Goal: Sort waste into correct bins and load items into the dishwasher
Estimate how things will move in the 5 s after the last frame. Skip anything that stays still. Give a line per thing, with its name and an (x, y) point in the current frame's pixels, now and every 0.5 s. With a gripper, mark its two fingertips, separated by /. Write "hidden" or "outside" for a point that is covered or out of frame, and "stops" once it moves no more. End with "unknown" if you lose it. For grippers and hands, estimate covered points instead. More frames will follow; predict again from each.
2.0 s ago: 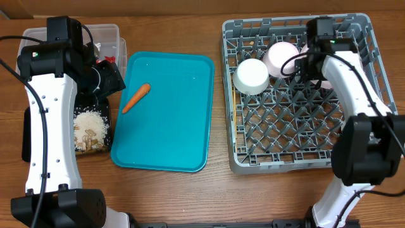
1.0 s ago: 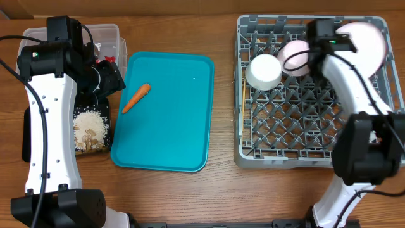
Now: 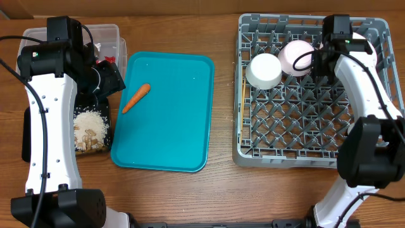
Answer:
pink plate: (349, 56) (352, 55) (354, 54) (355, 55) (365, 55) (372, 51) hidden hidden (376, 37) (361, 41) (353, 47)
robot's right gripper: (322, 70)/(351, 70) (333, 67)/(361, 67) (326, 68)/(355, 66) (327, 69)/(357, 66) (349, 62)/(380, 62) (358, 60)/(389, 62) (378, 63)/(400, 67) (387, 64)/(390, 65) (390, 53)/(394, 54) (369, 57)/(372, 57) (371, 59)/(375, 59)

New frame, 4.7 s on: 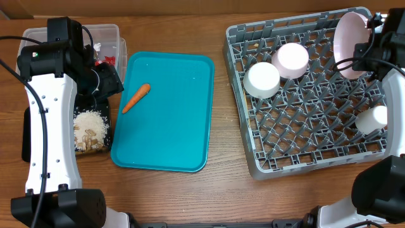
pink plate: (352, 45) (354, 48) (356, 52) (356, 57) (354, 62) (351, 64) (349, 65) (346, 66) (342, 67) (339, 68) (339, 68)
robot's right gripper: (368, 57)/(371, 57) (368, 61)/(372, 61) (373, 64)/(376, 64) (348, 71)/(384, 71) (345, 73)/(382, 75) (394, 58)/(398, 58) (395, 57)/(395, 57) (367, 61)/(367, 61) (359, 68)/(360, 68) (353, 69)/(358, 71) (346, 70)/(377, 81)

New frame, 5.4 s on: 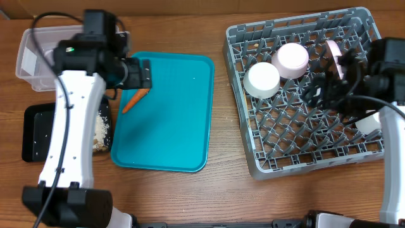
orange carrot: (137, 98) (137, 98) (138, 100) (141, 104) (126, 96) (70, 113) (64, 133) (64, 137) (62, 137) stops
robot's left gripper: (117, 83)/(150, 79) (130, 90)/(160, 93) (132, 100)/(156, 103) (142, 106)/(145, 106) (128, 94)/(132, 93) (62, 112)/(65, 110) (59, 137)/(63, 132) (58, 142)/(70, 129) (97, 105)/(117, 96) (119, 132)/(141, 128) (105, 130)/(138, 123)
robot's right gripper: (300, 99)/(331, 105) (277, 109)/(307, 112) (276, 110)/(305, 114) (276, 110)/(305, 114) (276, 111)/(306, 114) (277, 111)/(307, 114) (277, 111)/(307, 114) (277, 111)/(307, 114) (281, 92)/(311, 96) (287, 105)/(320, 110) (295, 118)/(330, 121)

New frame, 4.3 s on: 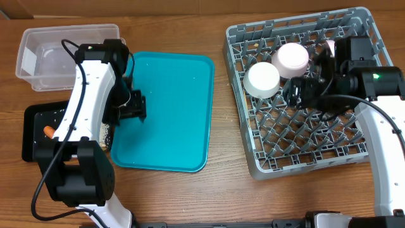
robot's left gripper: (120, 125)/(142, 121) (115, 129)/(139, 124) (98, 141)/(135, 134) (98, 141)/(135, 134) (98, 141)/(135, 134) (99, 142)/(135, 135) (99, 142)/(135, 135) (99, 142)/(135, 135) (99, 142)/(135, 135) (97, 143)/(134, 135) (105, 139)/(138, 134)
robot's right gripper: (285, 97)/(316, 102) (290, 104)/(323, 109) (306, 127)/(343, 131) (307, 127)/(344, 131) (308, 131)/(346, 135) (300, 127)/(336, 124) (293, 127)/(326, 124) (291, 129)/(324, 126) stops

